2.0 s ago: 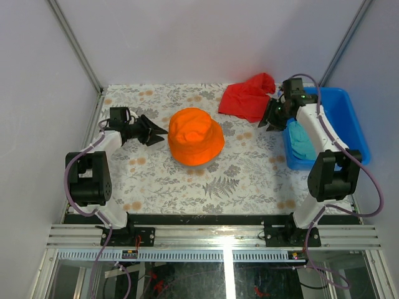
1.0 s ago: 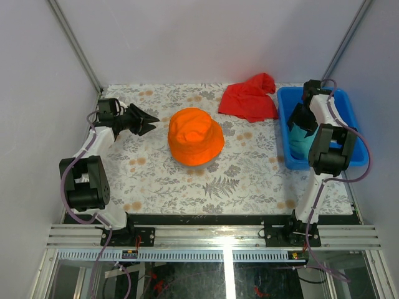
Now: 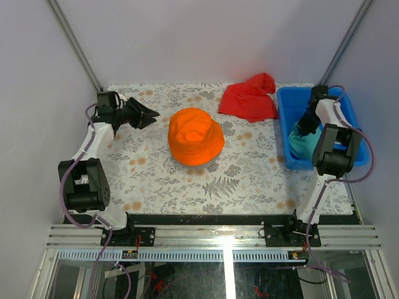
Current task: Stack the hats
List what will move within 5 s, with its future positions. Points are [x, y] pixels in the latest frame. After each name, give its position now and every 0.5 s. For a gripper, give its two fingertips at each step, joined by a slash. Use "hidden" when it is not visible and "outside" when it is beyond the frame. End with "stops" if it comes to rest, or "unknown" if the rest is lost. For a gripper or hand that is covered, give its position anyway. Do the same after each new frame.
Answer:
teal bucket hat: [307, 140] [287, 120] [263, 98] [241, 78] [248, 74] [248, 73] [247, 77] [240, 83] [224, 91] [214, 105] [199, 116]
robot's left gripper: [157, 119]/[159, 114] [165, 107]/[167, 102] [187, 97]/[189, 92] [221, 93]/[220, 84] [221, 99]/[220, 89] [225, 99]/[223, 88] [231, 96]/[228, 85] [229, 90]/[229, 90] [200, 85]/[200, 85] [196, 97]/[196, 97] [182, 106]/[182, 106]
robot's right gripper: [301, 136]/[301, 136] [316, 87]/[316, 87] [282, 66]/[282, 66] [249, 60]/[249, 60] [253, 55]/[253, 55] [253, 55]/[253, 55] [251, 58]/[251, 58] [249, 63]/[249, 63] [236, 76]/[236, 76] [227, 95]/[227, 95] [214, 107]/[214, 107]

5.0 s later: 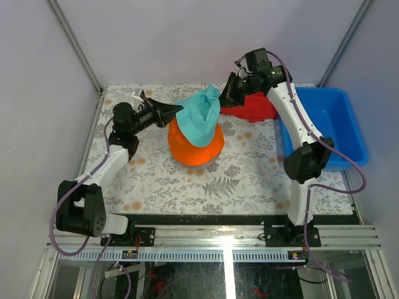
teal bucket hat: [199, 116] [190, 120] [191, 128] [190, 130] [191, 131] [191, 131] [191, 131] [191, 131] [191, 131] [192, 134] [194, 138]
robot's left gripper: [183, 106]/[182, 106] [171, 110]/[170, 110] [167, 127]/[167, 127] [167, 134]/[167, 134] [167, 138]/[167, 138] [167, 137]/[167, 137] [167, 137]/[167, 137] [167, 138]/[167, 138] [166, 138]/[166, 137] [167, 138]/[167, 138] [170, 144]/[170, 144]
robot's right gripper: [214, 107]/[214, 107] [206, 109]/[206, 109] [203, 110]/[207, 113] [213, 112]/[221, 118] [224, 122]/[230, 129] [217, 123]/[222, 130] [216, 127]/[220, 133] [217, 130]/[217, 130] [217, 132]/[217, 132] [217, 135]/[217, 135] [218, 143]/[218, 143]

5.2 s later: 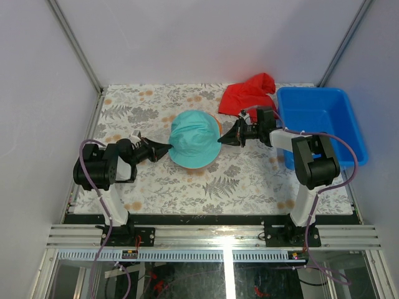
robot's left gripper: [171, 145]/[171, 145] [170, 134]/[170, 133] [171, 143]/[171, 143] [161, 142]/[161, 140] [161, 146]/[161, 141] [170, 152]/[171, 147] [171, 149]/[171, 149] [166, 134]/[166, 134] [168, 129]/[168, 129] stops
robot's right gripper: [219, 142]/[219, 142] [218, 149]/[218, 149] [214, 152]/[214, 152] [215, 157]/[218, 161] [221, 155]/[225, 160] [221, 155]/[225, 160] [222, 155]/[226, 160] [231, 140]/[236, 145] [225, 120]/[229, 125] [223, 120]/[226, 125] [217, 128]/[217, 128]

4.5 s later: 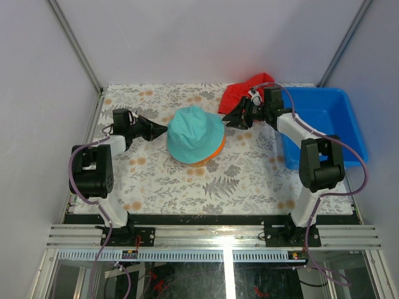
robot's left gripper: [168, 128]/[168, 127] [168, 128]/[168, 128] [169, 133]/[169, 133] [156, 126]/[157, 121] [124, 123]/[133, 110] [103, 159]/[117, 143] [111, 172]/[128, 161] [111, 173]/[129, 164] [109, 158]/[131, 155] [112, 161]/[133, 157] [112, 161]/[133, 157]
robot's right gripper: [223, 120]/[226, 125] [217, 128]/[217, 128] [218, 135]/[218, 135] [221, 133]/[226, 137] [232, 131]/[248, 136] [244, 139]/[263, 141] [241, 140]/[260, 143] [240, 139]/[259, 141] [241, 144]/[259, 146] [254, 158]/[274, 155] [266, 169]/[286, 166]

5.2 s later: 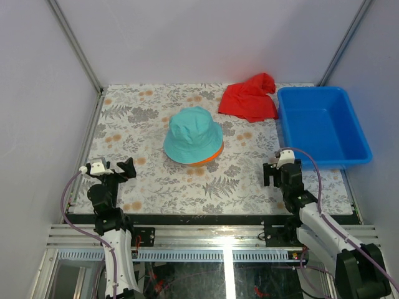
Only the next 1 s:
robot's right gripper: [268, 173]/[288, 170] [279, 159]/[301, 161] [284, 160]/[306, 164]

